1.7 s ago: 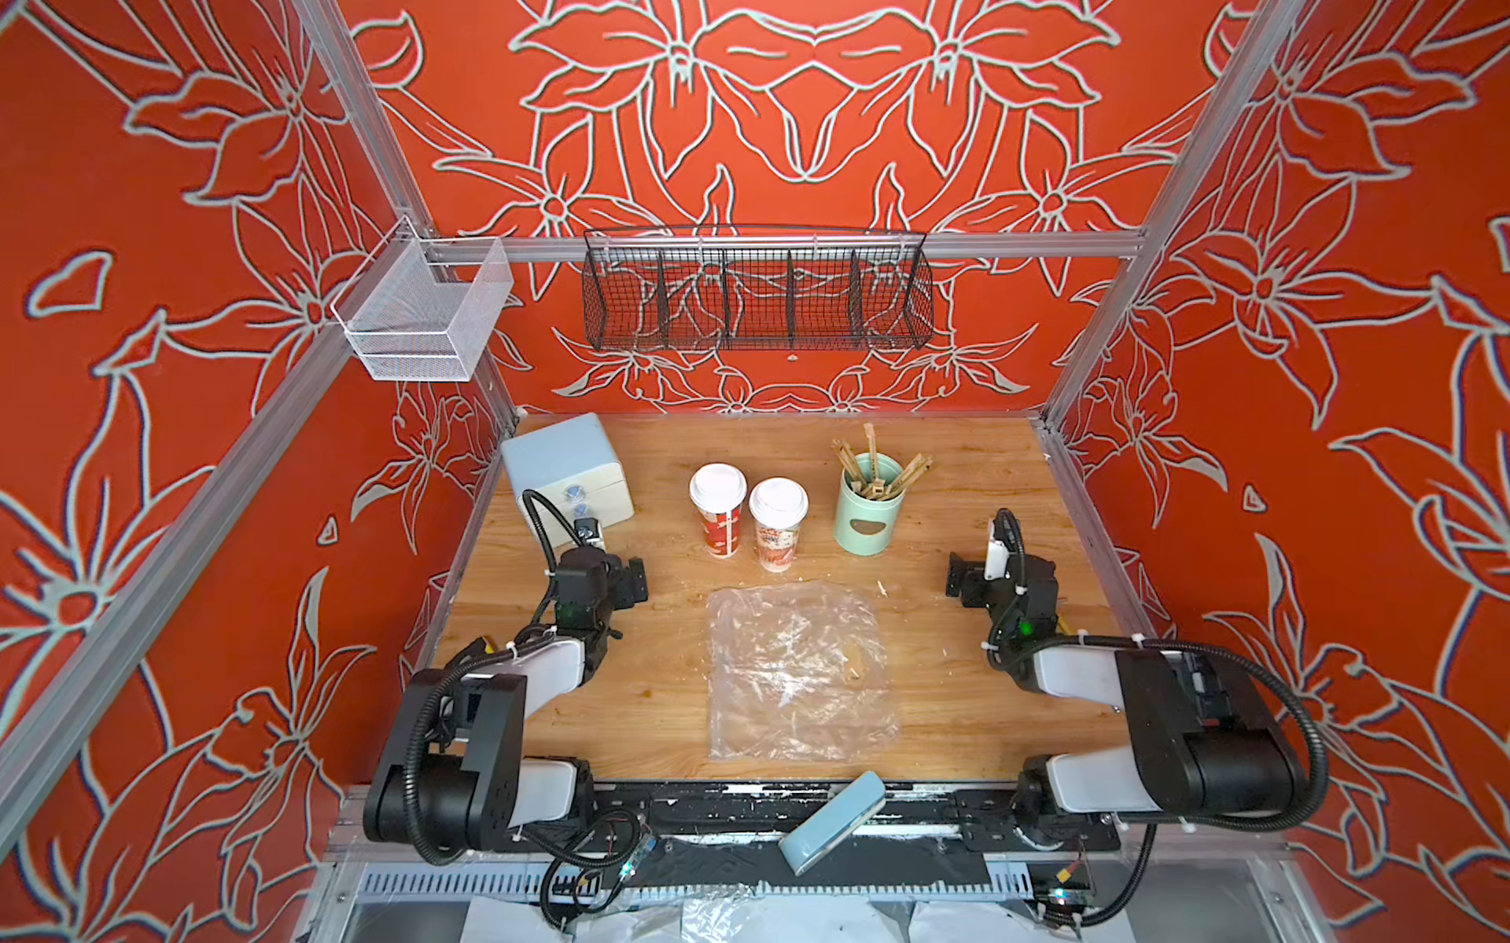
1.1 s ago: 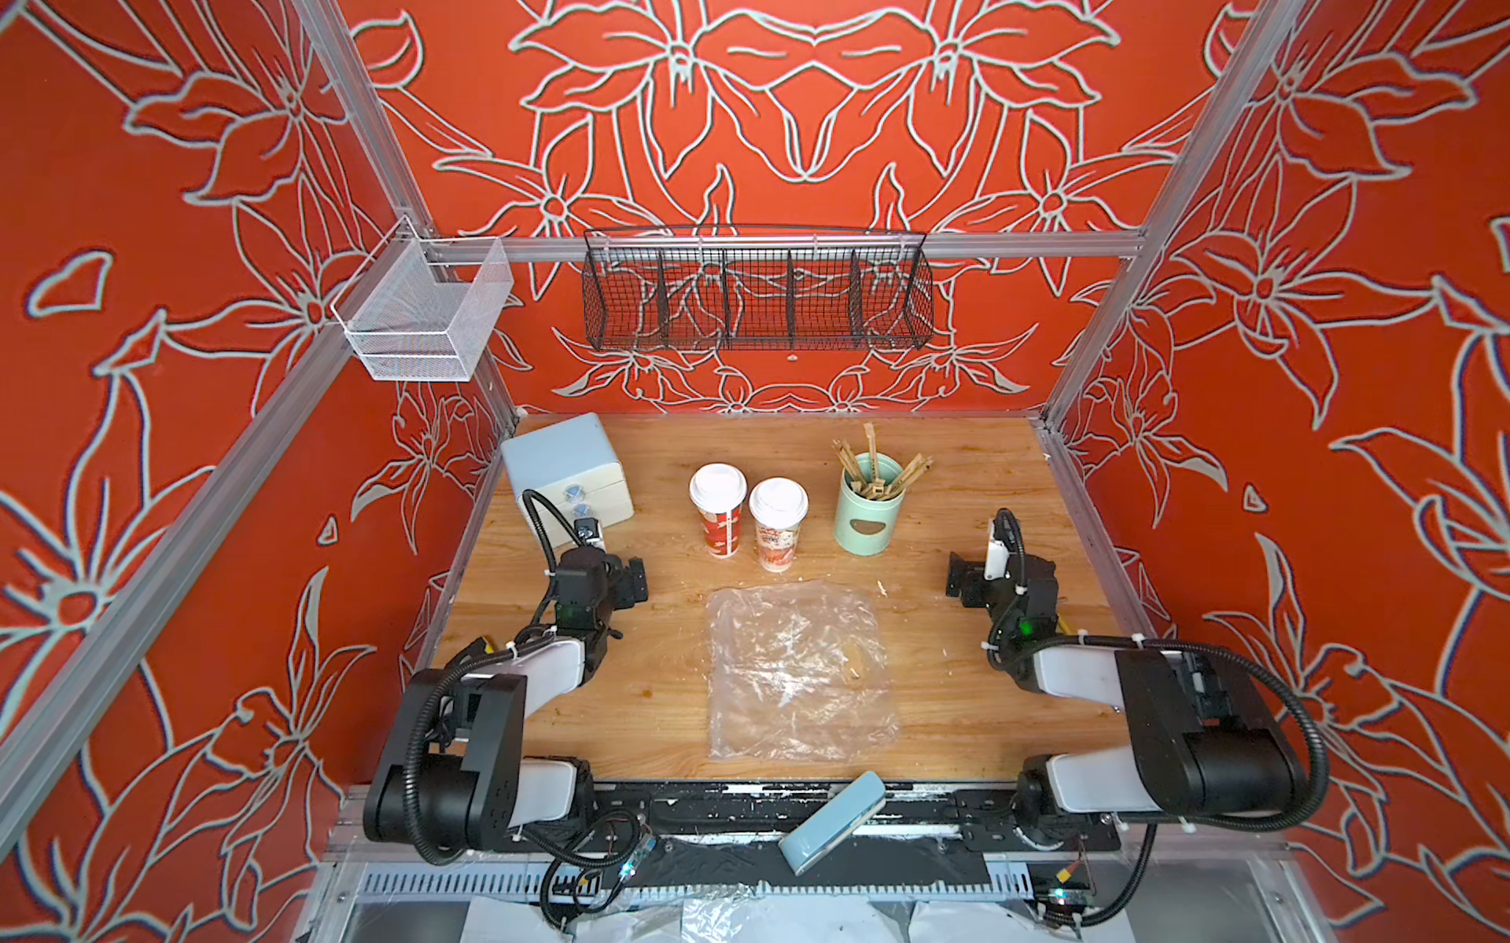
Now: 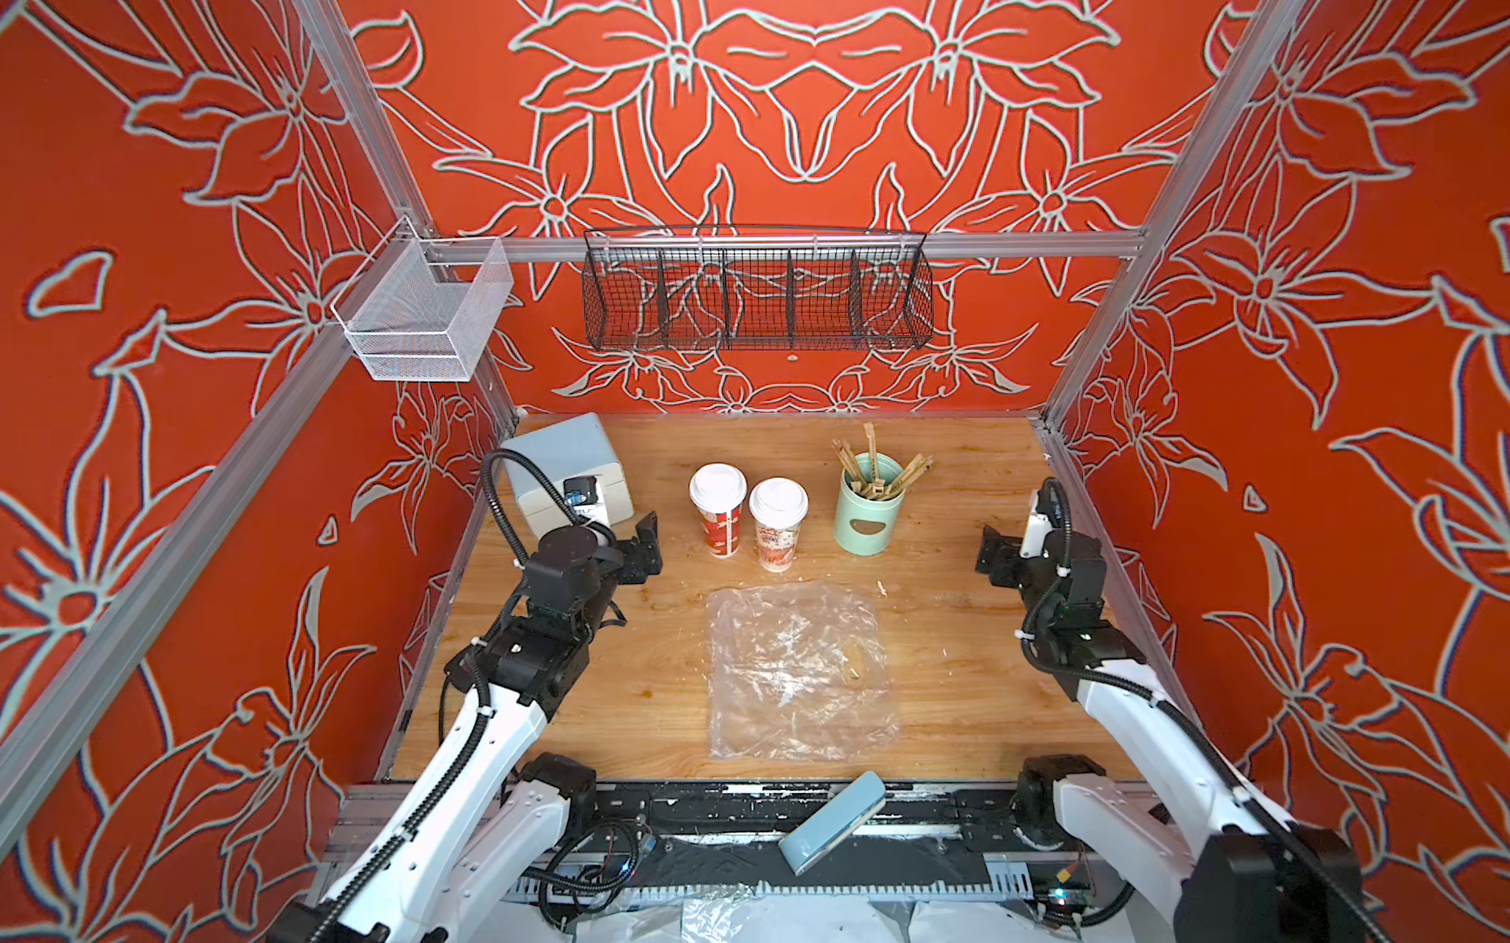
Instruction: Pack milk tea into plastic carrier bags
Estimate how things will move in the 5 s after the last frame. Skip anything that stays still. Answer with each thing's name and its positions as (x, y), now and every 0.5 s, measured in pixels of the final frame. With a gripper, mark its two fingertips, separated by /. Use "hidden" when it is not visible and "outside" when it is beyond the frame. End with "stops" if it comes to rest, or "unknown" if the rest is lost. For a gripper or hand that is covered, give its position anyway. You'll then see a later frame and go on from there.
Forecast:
left gripper: (654, 519)/(639, 526) (739, 573)/(719, 580) (825, 628)/(798, 633) (894, 673)/(859, 672) (898, 676)/(856, 656) (903, 674)/(861, 654) (901, 674)/(872, 659) (901, 672)/(892, 667) (887, 655)/(878, 653) (873, 637)/(865, 639) (859, 620)/(852, 625)
right gripper: (984, 530)/(998, 545) (1002, 543)/(1018, 556) (1021, 556)/(1038, 566) (1036, 565)/(1055, 575) (1037, 565)/(1056, 575) (1038, 568)/(1057, 578) (1038, 569)/(1057, 578) (1038, 571)/(1057, 580) (1030, 560)/(1048, 580) (1022, 549)/(1038, 580) (1015, 538)/(1029, 580)

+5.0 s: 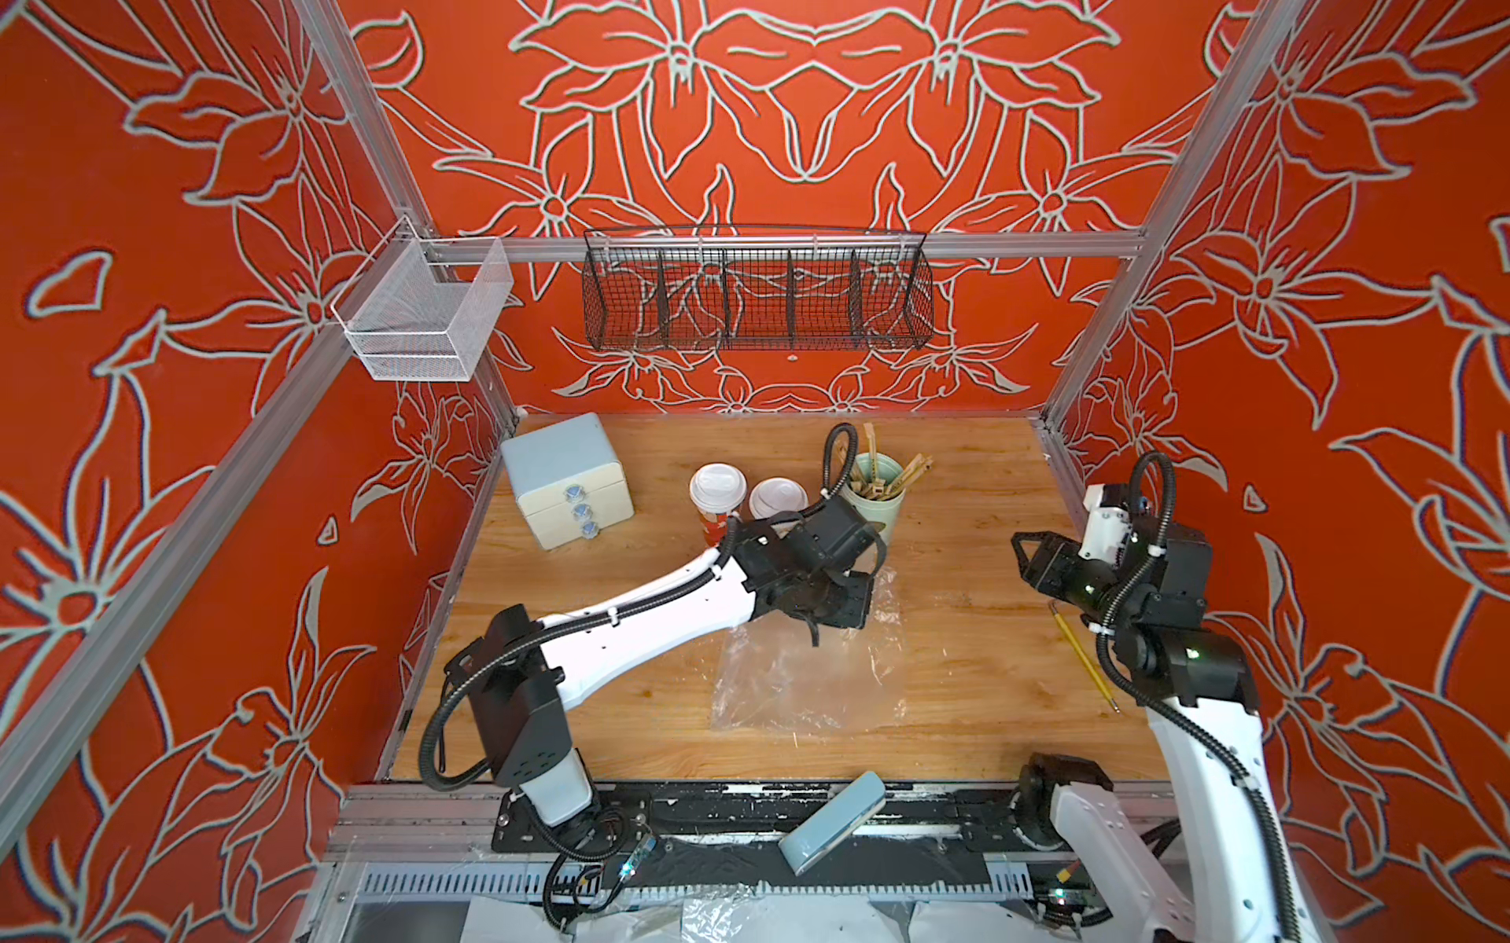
clear plastic bag: (814, 655) (800, 652) (785, 648) (770, 651) (757, 662) (754, 663) (747, 667) stops
left gripper: (859, 620)/(852, 625) (828, 616)/(823, 622) (797, 613)/(794, 619) (772, 614)/(769, 621) (756, 620)/(754, 628) (752, 623)/(750, 630) stops
right gripper: (1015, 538)/(1029, 580) (927, 517)/(942, 555) (838, 496)/(854, 531) (775, 486)/(794, 519) (751, 493)/(775, 523) stops

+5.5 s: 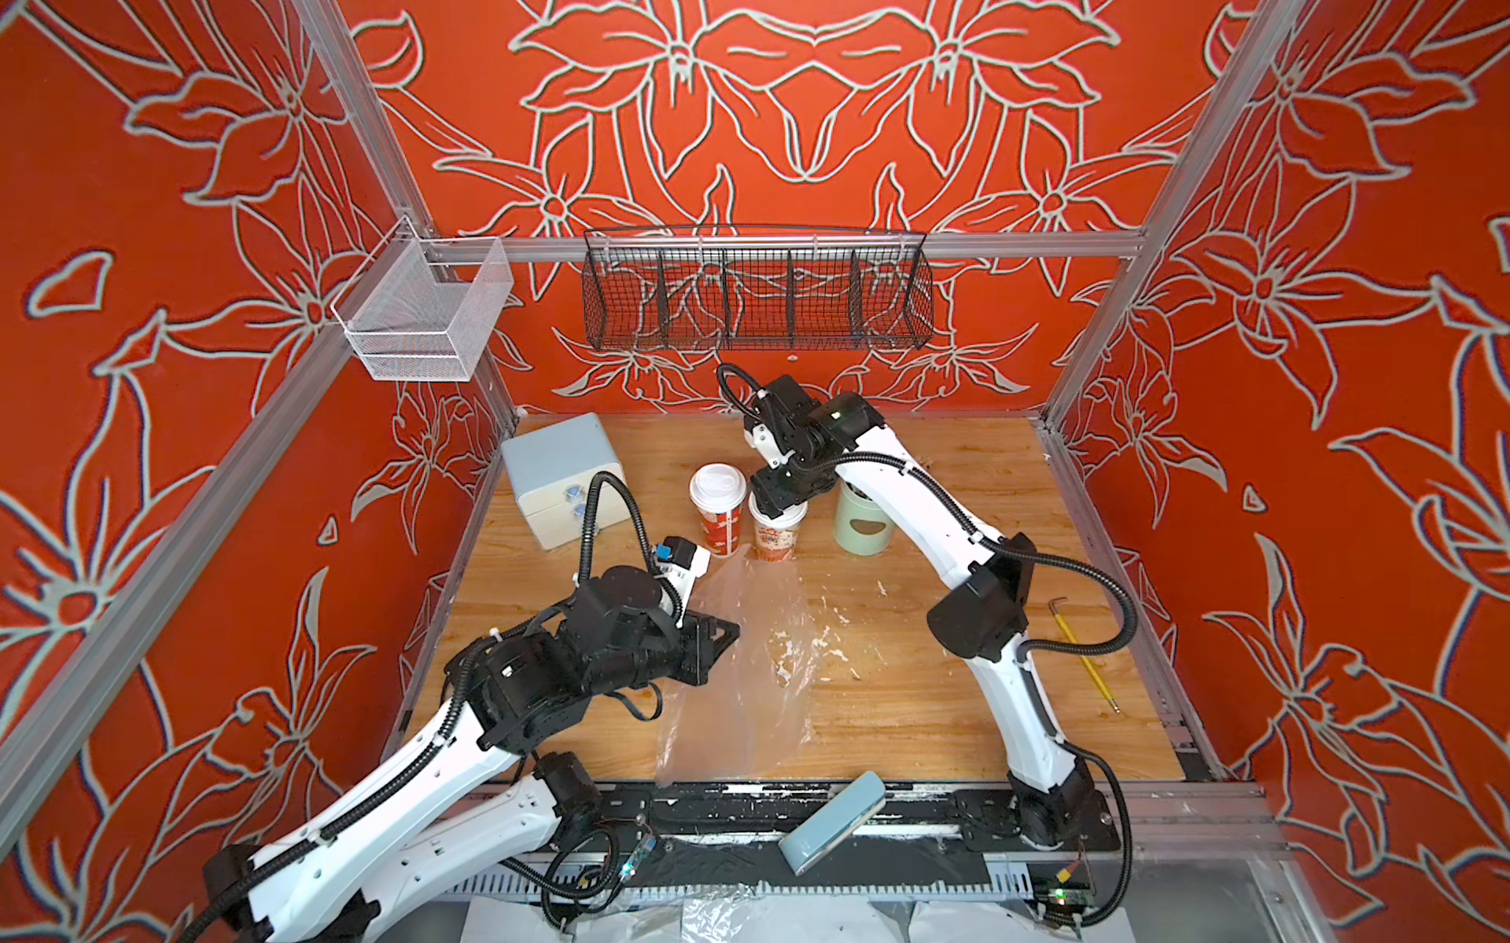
clear plastic bag: (739, 670) (739, 670) (741, 667) (758, 648) (776, 630) (794, 618) (811, 607) (828, 596) (820, 604) (826, 608) (832, 629)
pale printed milk tea cup with white lid: (776, 523) (774, 519) (786, 481) (812, 470) (838, 472) (846, 480) (844, 493) (842, 507) (841, 518) (847, 528) (828, 543)
left gripper: (739, 627)/(736, 634) (736, 627)/(734, 634) (743, 622)/(741, 629) (759, 604)/(757, 611) (781, 586)/(779, 593) (795, 574)/(793, 581) (802, 564)/(801, 571) (809, 554)/(809, 561) (815, 563)/(815, 570) (828, 566)/(828, 573) (827, 566)/(827, 573)
right gripper: (753, 490)/(771, 516) (753, 481)/(771, 509) (776, 453)/(797, 488) (814, 448)/(837, 488) (848, 457)/(873, 497) (860, 466)/(885, 506) (857, 477)/(881, 516) (854, 488)/(878, 526) (851, 501)/(876, 538) (856, 512)/(882, 549) (840, 523)/(863, 557)

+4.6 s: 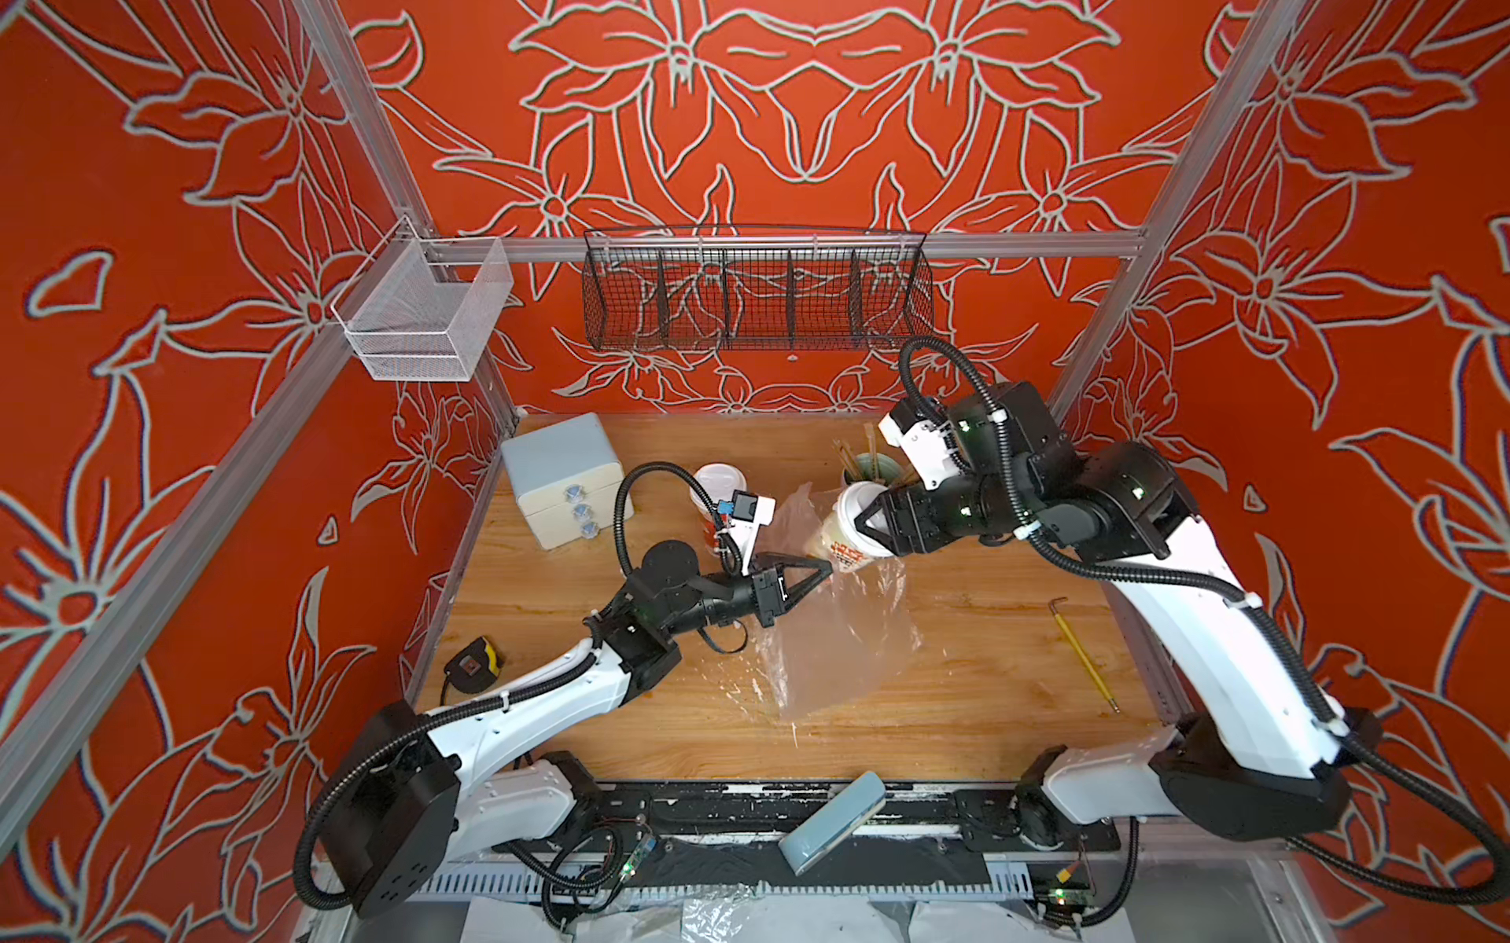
clear plastic bag: (830, 611) (833, 634) (826, 634) (824, 638) (831, 644) (840, 650) (849, 655) (862, 656) (879, 663) (890, 673) (886, 675)
pale printed milk tea cup with white lid: (847, 528) (823, 547) (816, 545) (816, 552) (814, 574) (811, 600) (810, 621) (816, 628) (832, 635) (844, 640) (843, 641)
left gripper: (830, 566)/(830, 573) (826, 566)/(826, 573) (826, 571)/(826, 578) (834, 582)/(834, 589) (841, 585)/(841, 592) (848, 586)/(848, 593) (855, 588)/(855, 595) (859, 591)/(859, 598) (860, 577)/(860, 584) (853, 568)/(853, 575) (852, 609)/(852, 616)
right gripper: (859, 512)/(882, 549) (835, 526)/(859, 559) (833, 523)/(859, 559) (831, 529)/(859, 563) (833, 538)/(861, 571) (837, 548)/(864, 580) (841, 557)/(866, 588) (845, 560)/(868, 591) (848, 573)/(870, 606) (845, 596)/(866, 629) (840, 605)/(861, 639)

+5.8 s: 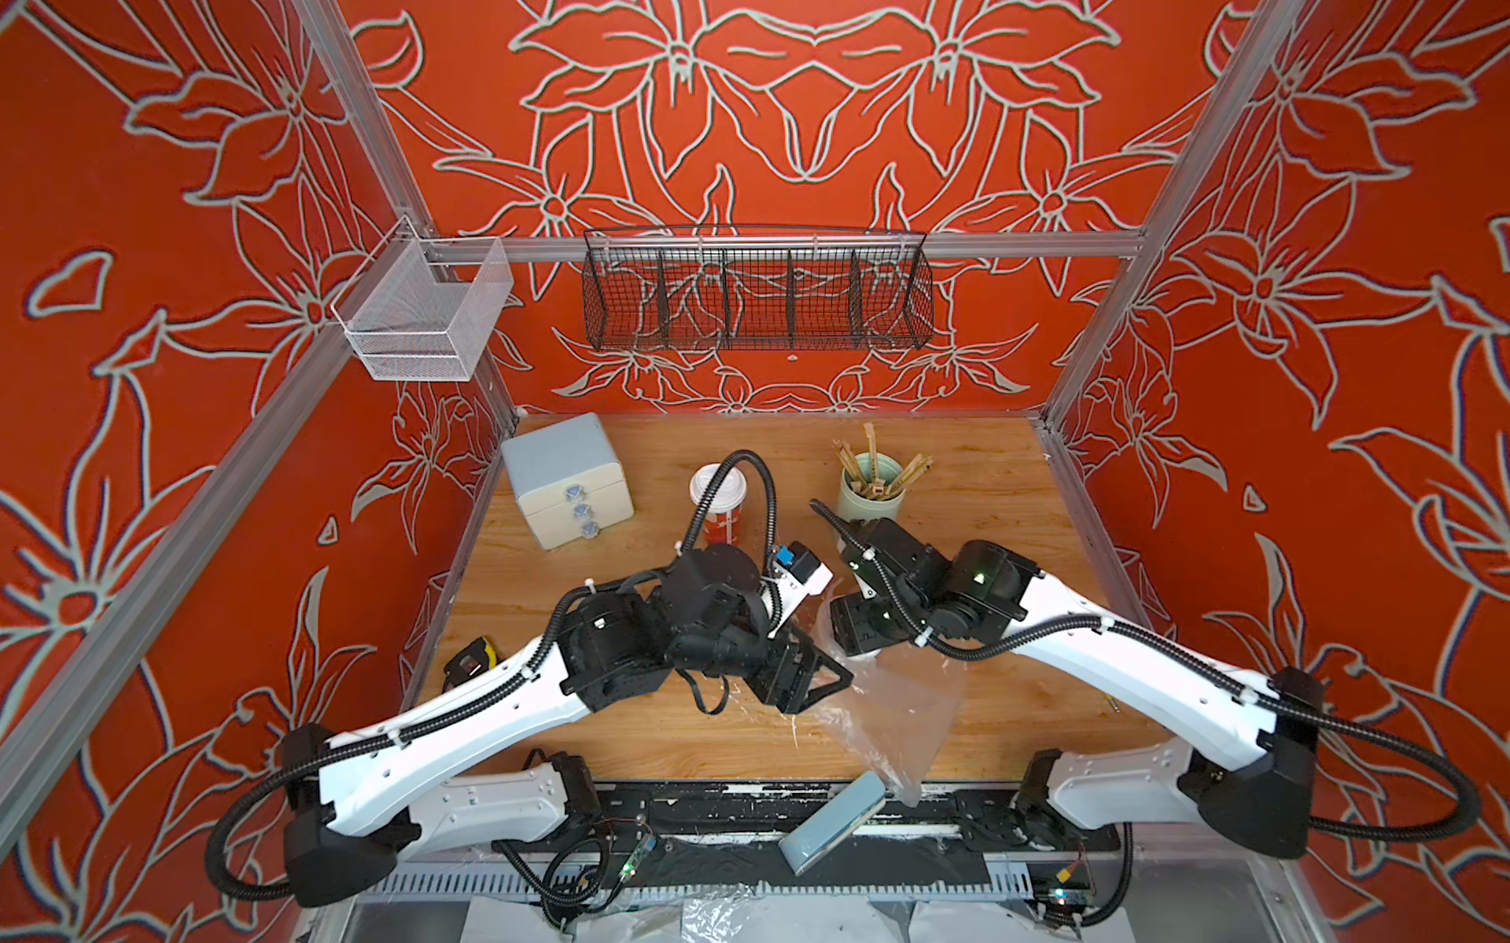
clear plastic bag: (880, 679) (879, 679) (878, 679) (869, 675) (853, 667) (836, 660) (824, 651) stops
left gripper: (849, 674)/(849, 681) (854, 671)/(853, 679) (858, 668)/(856, 677) (848, 657)/(846, 667) (828, 638)/(825, 647) (808, 625)/(806, 635) (802, 609)/(800, 619) (798, 602)/(795, 611) (800, 602)/(798, 612) (809, 605)/(807, 614) (820, 606)/(818, 615)
right gripper: (833, 620)/(852, 655) (833, 618)/(853, 654) (833, 616)/(854, 653) (828, 615)/(849, 653) (816, 613)/(838, 653) (803, 615)/(822, 657) (798, 604)/(817, 645) (791, 599)/(810, 641) (789, 596)/(810, 641) (794, 593)/(820, 644) (814, 583)/(838, 635)

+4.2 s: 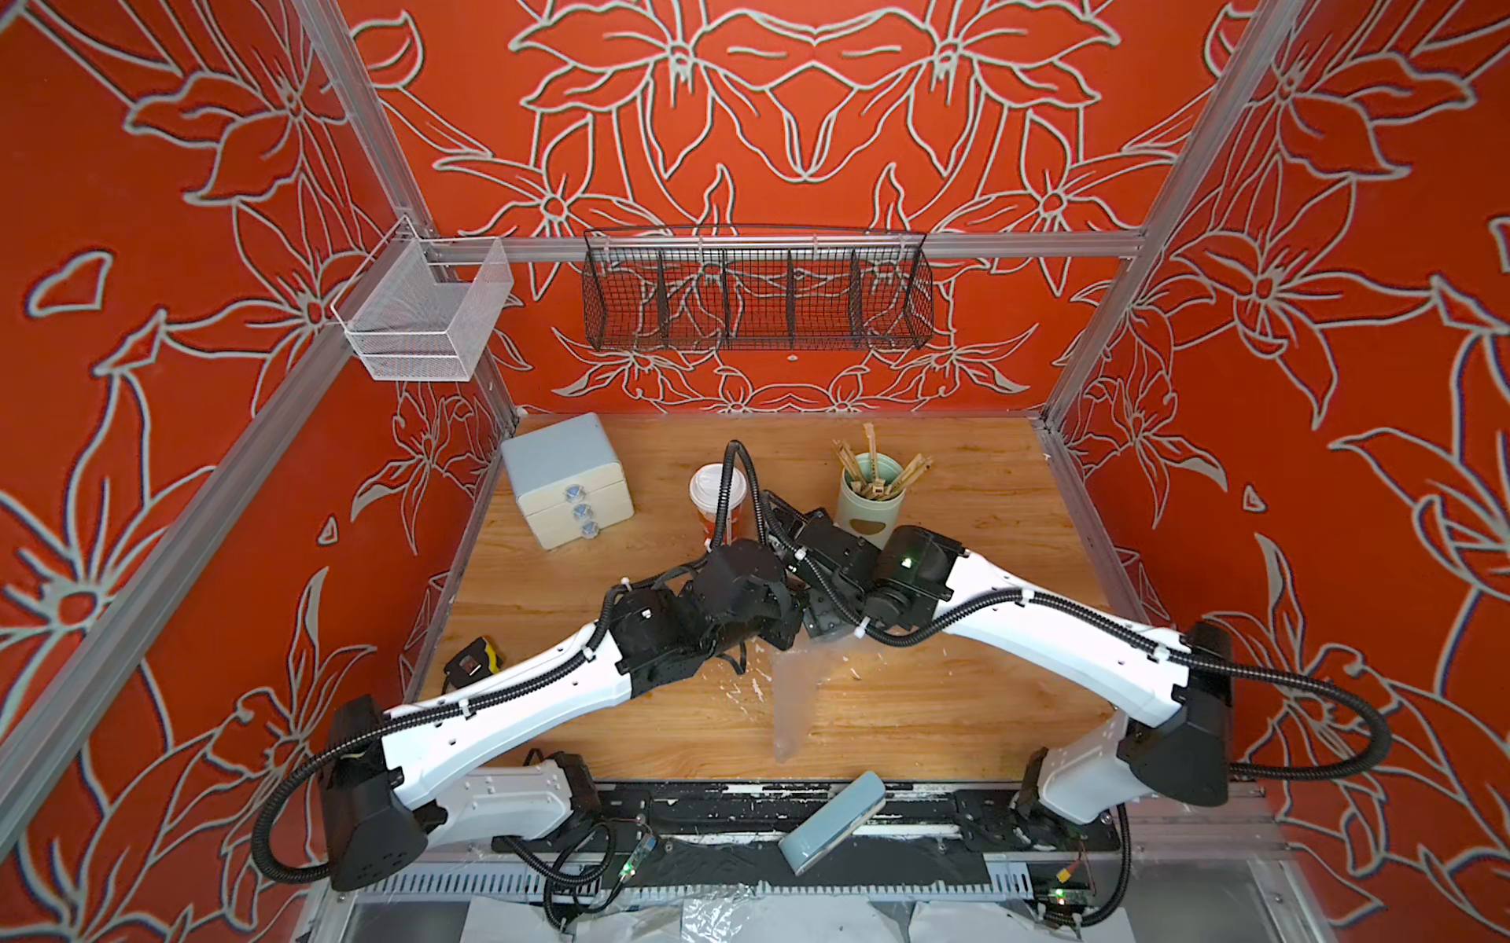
left gripper: (802, 604)/(800, 613) (814, 606)/(812, 615) (824, 606)/(821, 615) (813, 604)/(810, 613) (805, 607)/(803, 615) (788, 615)/(786, 622) (781, 625)/(779, 632) (774, 625)/(771, 632) stops
right gripper: (788, 594)/(812, 641) (797, 592)/(826, 646) (825, 578)/(845, 628) (842, 573)/(864, 621) (822, 533)/(844, 577) (748, 486)/(771, 523) (729, 464)/(748, 502) (701, 476)/(720, 512) (697, 479)/(716, 513) stops

